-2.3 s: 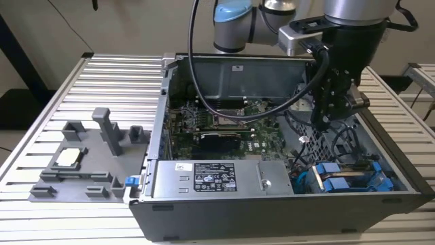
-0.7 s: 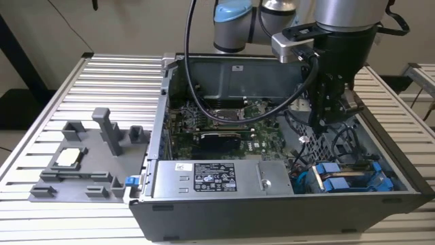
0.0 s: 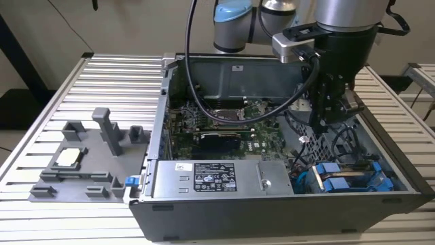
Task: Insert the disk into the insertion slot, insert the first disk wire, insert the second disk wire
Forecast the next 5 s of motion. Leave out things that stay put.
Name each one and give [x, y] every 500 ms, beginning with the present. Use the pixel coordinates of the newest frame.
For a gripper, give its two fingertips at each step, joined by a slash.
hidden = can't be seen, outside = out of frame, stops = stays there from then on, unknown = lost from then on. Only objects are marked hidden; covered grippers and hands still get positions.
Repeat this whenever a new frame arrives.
black disk cable: [299, 121] [300, 120] [301, 120] [302, 120] [302, 120] [303, 121] [307, 124] [311, 128] [318, 131] [326, 134] [328, 134]
gripper: [315, 125]/[320, 131] [315, 125]/[320, 131] [317, 126]/[319, 129] [317, 126]/[319, 129] [317, 126]/[319, 129] [320, 130]/[322, 132] [326, 137]/[328, 139] [332, 144]/[335, 146] [340, 150]/[343, 153] [348, 156]/[351, 159] [350, 157]/[353, 161]

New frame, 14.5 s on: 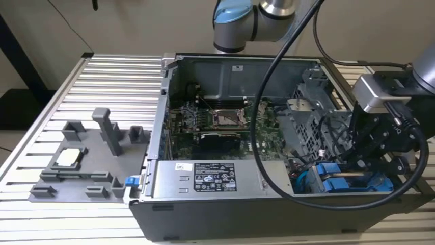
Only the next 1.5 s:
gripper: [348, 157]/[352, 165] [354, 151]/[358, 158] [361, 143]/[365, 150] [364, 139]/[369, 146]

